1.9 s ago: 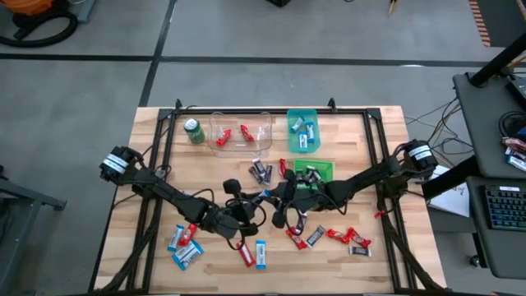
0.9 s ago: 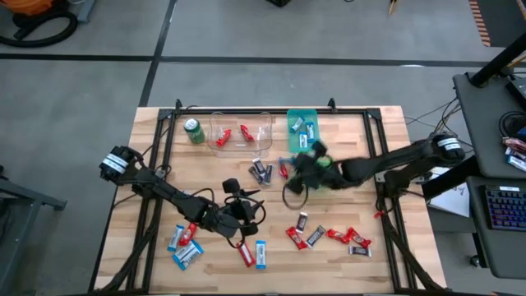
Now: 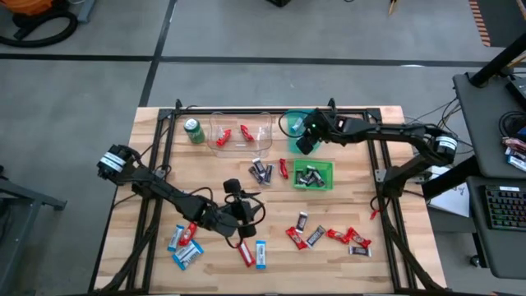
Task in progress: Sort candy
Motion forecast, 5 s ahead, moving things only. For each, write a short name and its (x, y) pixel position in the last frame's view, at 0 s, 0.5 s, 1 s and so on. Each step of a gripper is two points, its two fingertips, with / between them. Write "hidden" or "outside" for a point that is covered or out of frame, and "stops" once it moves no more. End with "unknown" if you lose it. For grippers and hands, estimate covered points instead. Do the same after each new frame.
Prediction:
robot's left gripper: (260, 194)/(263, 203) (231, 214)/(233, 223) (188, 223)/(194, 229) (190, 224)/(196, 230) (195, 227)/(197, 230) (201, 219)/(201, 219) (232, 187)/(233, 187) (248, 143)/(248, 143) (247, 133)/(247, 133) (243, 145)/(243, 145) (246, 145)/(246, 145)
robot's right gripper: (304, 132)/(309, 127) (300, 137)/(306, 130) (296, 147)/(301, 140) (295, 149)/(300, 142) (295, 149)/(300, 142) (298, 151)/(302, 144) (298, 183)/(300, 174) (301, 197)/(302, 187) stops

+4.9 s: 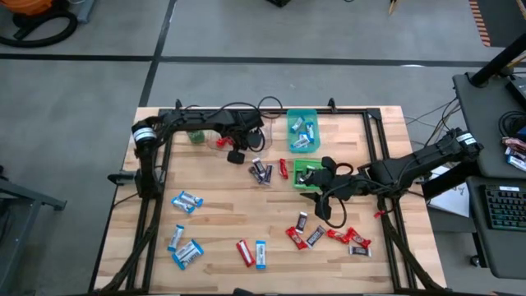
robot's left gripper: (246, 146)/(246, 146) (246, 144)/(245, 146) (247, 139)/(246, 142) (252, 135)/(252, 137) (250, 162)/(251, 165) (247, 185)/(247, 188) (248, 188)/(249, 190) stops
robot's right gripper: (302, 193)/(303, 183) (302, 193)/(303, 183) (301, 193)/(303, 184) (304, 201)/(307, 192) (309, 213)/(307, 203) (309, 221)/(306, 213) (304, 225)/(299, 217) (304, 225)/(299, 219) (302, 224)/(302, 223) (297, 214)/(297, 214) (302, 174)/(302, 173)

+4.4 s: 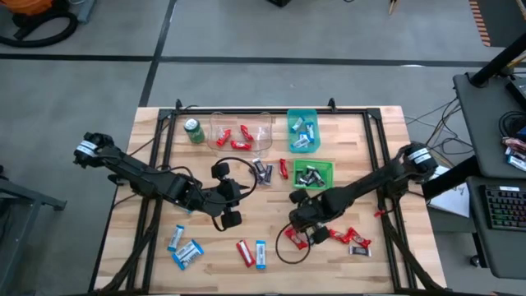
robot's left gripper: (249, 189)/(250, 191) (250, 189)/(251, 191) (250, 189)/(251, 191) (250, 188)/(251, 191) (250, 188)/(251, 191) (250, 188)/(251, 191) (249, 190)/(250, 193) (238, 229)/(237, 233) (238, 237)/(234, 248) (243, 243)/(239, 254) (243, 245)/(239, 254)
robot's right gripper: (299, 219)/(299, 218) (297, 180)/(297, 180) (322, 169)/(323, 169) (323, 170)/(323, 169) (320, 170)/(320, 169) (319, 171)/(320, 167) (314, 179)/(315, 176) (311, 202)/(311, 199) (311, 206)/(312, 203) stops

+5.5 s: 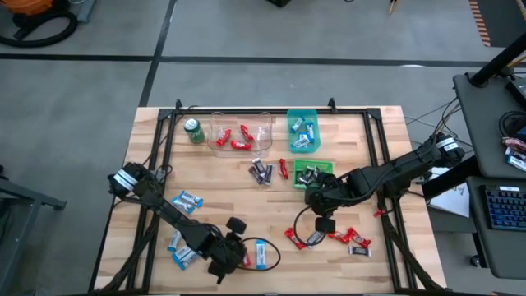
red and white candy bar: (243, 254) (242, 206) (241, 157) (246, 133) (254, 126) (255, 125) (255, 127) (255, 130) hidden hidden (253, 132)
robot's left gripper: (241, 246)/(240, 250) (236, 218)/(235, 220) (235, 152)/(235, 154) (240, 130)/(241, 132) (251, 124)/(252, 126) (251, 125)/(251, 126) (249, 125)/(250, 127) (248, 127)/(250, 130) (244, 130)/(246, 134) (259, 146)/(260, 151) (257, 179)/(258, 185)
robot's right gripper: (312, 209)/(313, 206) (312, 209)/(312, 206) (311, 210)/(312, 206) (311, 210)/(311, 206) (311, 210)/(311, 206) (311, 210)/(311, 206) (311, 210)/(311, 206) (311, 209)/(311, 206) (311, 210)/(312, 206) (319, 218)/(320, 215) (323, 227)/(323, 223)

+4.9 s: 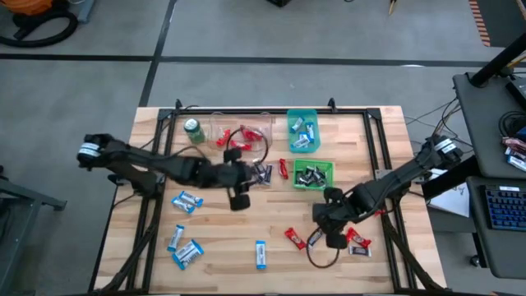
brown and silver candy bar: (316, 236) (316, 236) hidden hidden hidden hidden hidden (309, 231) (308, 232) (305, 227) (301, 213)
robot's left gripper: (258, 175)/(259, 181) (257, 192)/(258, 198) (257, 194)/(258, 201) (259, 196)/(260, 203) (259, 197)/(260, 203) (259, 197)/(260, 203) (260, 201)/(261, 207) (262, 206)/(262, 210) stops
robot's right gripper: (324, 225)/(324, 222) (322, 233)/(320, 225) (319, 237)/(316, 229) (318, 237)/(315, 230) (316, 236)/(315, 233) (312, 229)/(312, 229) (317, 224)/(317, 224) (315, 224)/(318, 218) (309, 229)/(314, 220) (308, 226)/(310, 223) (305, 222)/(305, 222)

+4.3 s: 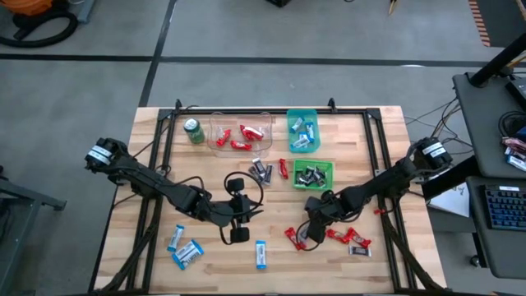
brown and silver candy bar: (307, 233) (302, 218) (298, 204) (298, 187) hidden hidden hidden (308, 173) stops
robot's left gripper: (263, 206)/(263, 210) (263, 206)/(263, 210) (263, 206)/(263, 210) (263, 206)/(263, 210) (262, 202)/(263, 205) (262, 202)/(262, 205) (251, 202)/(252, 206) (207, 203)/(207, 206) (194, 199)/(194, 201) (200, 199)/(201, 201) (218, 207)/(218, 209)
robot's right gripper: (310, 228)/(313, 221) (306, 225)/(306, 225) (301, 211)/(301, 211) (312, 167)/(312, 167) (314, 162)/(315, 162) (312, 163)/(316, 160) (305, 166)/(308, 162) (302, 173)/(305, 168) stops

